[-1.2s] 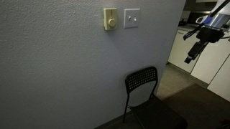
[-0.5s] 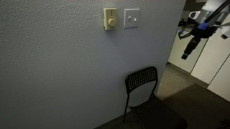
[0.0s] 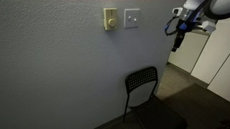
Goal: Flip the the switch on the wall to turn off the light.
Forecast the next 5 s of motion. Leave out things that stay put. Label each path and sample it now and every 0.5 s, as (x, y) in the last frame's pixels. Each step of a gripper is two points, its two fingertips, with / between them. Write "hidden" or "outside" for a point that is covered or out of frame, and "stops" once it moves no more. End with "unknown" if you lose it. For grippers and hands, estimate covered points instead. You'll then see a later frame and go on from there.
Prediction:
black robot gripper: (173, 51)/(175, 44) (170, 51)/(171, 41) (163, 46)/(161, 34) (157, 38)/(152, 27) (155, 36)/(148, 25) (150, 31)/(142, 19) (144, 25)/(134, 13) (140, 25)/(132, 14) (138, 27)/(131, 17) (136, 30)/(130, 20) (138, 30)/(132, 20)

